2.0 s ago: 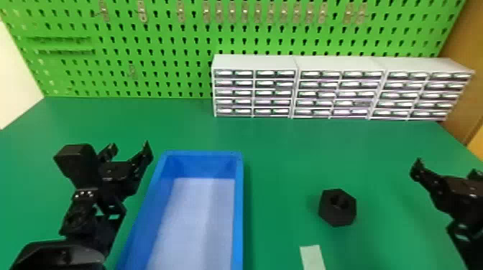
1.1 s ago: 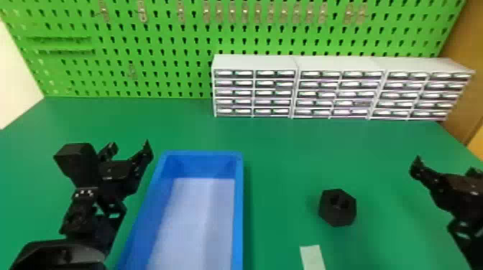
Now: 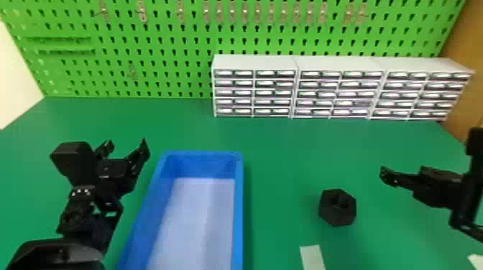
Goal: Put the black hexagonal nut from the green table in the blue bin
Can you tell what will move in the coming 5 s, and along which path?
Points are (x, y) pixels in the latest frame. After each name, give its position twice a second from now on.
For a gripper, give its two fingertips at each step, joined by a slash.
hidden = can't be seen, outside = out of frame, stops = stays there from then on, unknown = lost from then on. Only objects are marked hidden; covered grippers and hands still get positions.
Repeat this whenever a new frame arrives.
robot's right gripper: (381, 167)/(418, 167) (376, 177)/(409, 172) (377, 183)/(409, 176) (375, 184)/(406, 177) (373, 186)/(402, 178) (365, 192)/(393, 183) (357, 189)/(384, 181) (354, 184)/(380, 175) (352, 182)/(377, 173) (342, 188)/(365, 177) (341, 193)/(363, 181)

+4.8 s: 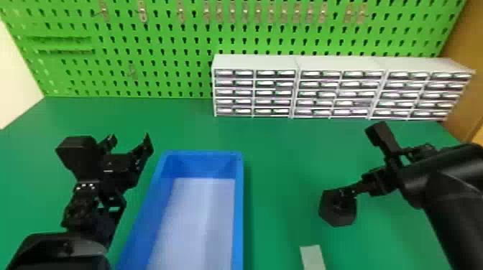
black hexagonal nut: (337, 207) (337, 207) (337, 207) (337, 207) (341, 207) (344, 205) (348, 203) (350, 198) (350, 191) (348, 172) (341, 146)
robot's right gripper: (339, 190)/(362, 179) (344, 194)/(367, 181) (343, 194)/(366, 181) (336, 197)/(358, 184) (336, 203)/(354, 192) (340, 207)/(348, 203) (344, 208)/(351, 205) (347, 192)/(353, 190) (350, 189)/(356, 188) (347, 171)/(352, 170) (338, 139)/(343, 137)

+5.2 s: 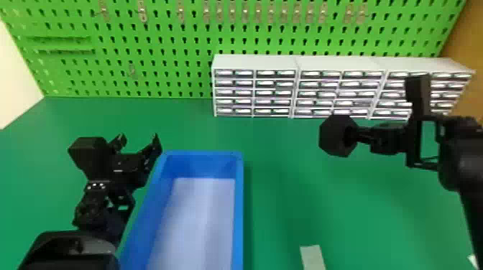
black hexagonal nut: (338, 136) (322, 128) (291, 132) (259, 145) (228, 160) (205, 182) (193, 192) (187, 200) (183, 211) (178, 216) (178, 216)
robot's left gripper: (131, 134)/(159, 134) (128, 133)/(157, 132) (121, 128)/(151, 127) stops
robot's right gripper: (336, 130)/(340, 129) (321, 121)/(325, 119) (288, 126)/(293, 123) (256, 136)/(260, 133) (226, 153)/(230, 150) (202, 175)/(206, 172) (191, 186)/(195, 182) (184, 194)/(188, 190) (183, 200)/(197, 186) (207, 183)/(223, 171) (271, 138)/(288, 134)

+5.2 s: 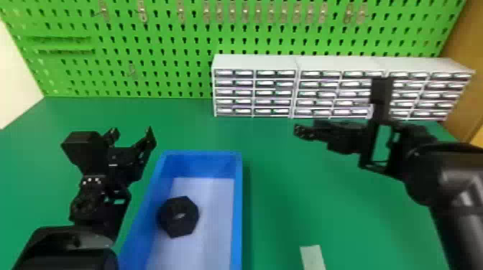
robot's left gripper: (123, 128)/(153, 127) (126, 129)/(155, 128) (127, 131)/(156, 129) (132, 132)/(161, 130) (138, 133)/(167, 132) (141, 133)/(169, 133) (133, 133)/(162, 132) (137, 133)/(165, 132) (141, 143)/(170, 142) (144, 147)/(173, 147) (146, 150)/(175, 150)
robot's right gripper: (293, 125)/(311, 121) (342, 114)/(366, 116) (366, 127)/(395, 131) (357, 142)/(390, 143) (358, 143)/(393, 144) (358, 142)/(393, 143) (355, 145)/(390, 145) (362, 144)/(396, 145) (364, 155)/(400, 155) (369, 160)/(405, 161) (361, 160)/(397, 160)

